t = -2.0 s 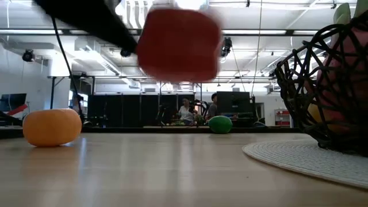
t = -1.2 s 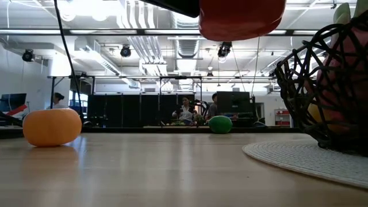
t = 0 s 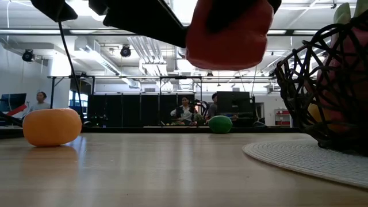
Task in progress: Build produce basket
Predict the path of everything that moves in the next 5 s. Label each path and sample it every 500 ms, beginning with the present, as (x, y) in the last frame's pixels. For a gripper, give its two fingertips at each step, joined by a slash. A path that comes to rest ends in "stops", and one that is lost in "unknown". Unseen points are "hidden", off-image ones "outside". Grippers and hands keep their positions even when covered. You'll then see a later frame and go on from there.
red bell pepper: (229, 30) (279, 0) hidden hidden hidden hidden hidden hidden hidden hidden hidden
robot's left gripper: (183, 41)/(183, 41) (178, 39)/(178, 43) (162, 73)/(165, 79) (163, 76)/(167, 82) (163, 76)/(167, 82) (163, 76)/(167, 82) (163, 76)/(167, 82) (115, 25)/(105, 14) (20, 59)/(4, 57) (49, 96)/(44, 98) (68, 127)/(62, 133)
robot's right gripper: (199, 58)/(207, 68) outside/(252, 18) outside outside outside outside outside outside outside outside outside

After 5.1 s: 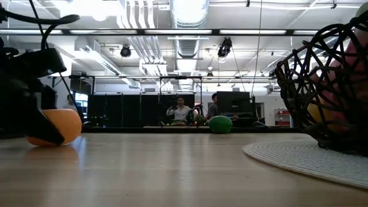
orange tangerine: (53, 127) (117, 25) (297, 0) (305, 31) (313, 62) (316, 74) stops
pink dragon fruit: (357, 78) (357, 78) (357, 78) (357, 83) (358, 89) stops
robot's left gripper: (69, 129)/(62, 138) (140, 46)/(131, 35) outside (329, 59)/(363, 46) (328, 75)/(366, 59) (290, 9)/outside (149, 61)/(164, 62) (116, 88)/(130, 83) (116, 100)/(131, 99) (116, 106)/(131, 108) (117, 107)/(131, 108)
robot's right gripper: outside outside outside outside outside outside outside (196, 50)/(196, 50) (198, 95)/(200, 94) (210, 112)/(217, 110) (214, 126)/(220, 122)

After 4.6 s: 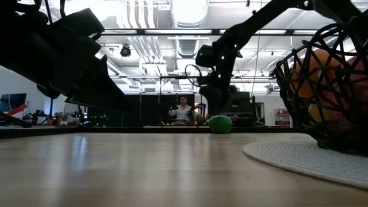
orange tangerine: (316, 74) (316, 74) (316, 74) (316, 74) (316, 74) (316, 74) (316, 74) (318, 73) (323, 71) stops
green lime: (220, 125) (228, 124) (237, 124) (248, 123) (273, 123) (278, 121) (295, 123) (301, 124) (300, 125) (292, 124) (283, 124)
robot's right gripper: (209, 116)/(216, 113) (216, 127)/(221, 123) (220, 132)/(218, 126) (212, 131)/(206, 126) (249, 112)/(245, 112) (260, 116)/(259, 114) (281, 134)/(280, 133) (276, 118)/(279, 119) (298, 124)/(309, 130) (265, 126)/(276, 136) (261, 121)/(267, 131)

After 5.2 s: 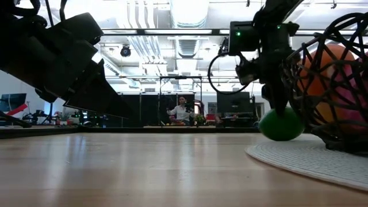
green lime: (281, 124) (280, 124) (256, 92) (284, 44) hidden hidden hidden hidden hidden hidden hidden
robot's left gripper: (115, 111)/(129, 112) (115, 111)/(129, 112) (115, 111)/(129, 112) (115, 111)/(129, 112) (115, 110)/(130, 111) (116, 109)/(130, 110) (116, 110)/(131, 110) (130, 71)/(131, 61) outside outside outside
robot's right gripper: (269, 126)/(268, 132) (267, 137)/(261, 138) (249, 123)/(247, 122) (244, 47)/(241, 52) outside outside outside outside outside outside outside

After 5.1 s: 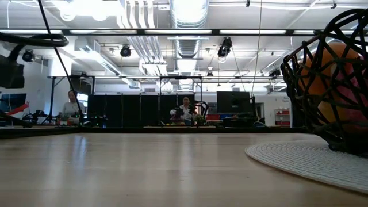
yellow-orange mango: hidden (31, 74) hidden hidden (346, 44) stops
yellow pear: hidden hidden hidden hidden hidden hidden hidden hidden (10, 105) (86, 63) (180, 12)
pink dragon fruit: (363, 92) (363, 92) (363, 92) (363, 97) (362, 103) stops
robot's left gripper: outside (48, 93)/(18, 92) outside (323, 18)/outside (319, 38)/(346, 7) outside outside outside outside outside outside

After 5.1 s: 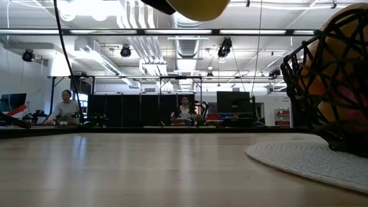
yellow-orange mango: (346, 44) (346, 44) (346, 44) (343, 45) (330, 51) (317, 58) (308, 62) stops
yellow pear: (198, 1) (199, 1) (222, 6) hidden hidden hidden hidden hidden hidden hidden hidden
pink dragon fruit: (362, 105) (362, 105) (362, 105) (361, 103) (354, 96) (347, 88) (342, 83) stops
black wire basket: (341, 83) (341, 83) (341, 83) (340, 83) (338, 83) (335, 84) stops
robot's left gripper: outside outside outside (181, 85)/(168, 88) (177, 92)/(165, 97) (177, 92)/(165, 97) (179, 91)/(167, 94) (182, 87)/(171, 88) (193, 45)/(190, 30) (191, 39)/(195, 23) (186, 48)/(189, 34)
robot's right gripper: outside outside outside outside outside outside outside outside outside (276, 61)/(276, 60) (331, 77)/(331, 77)

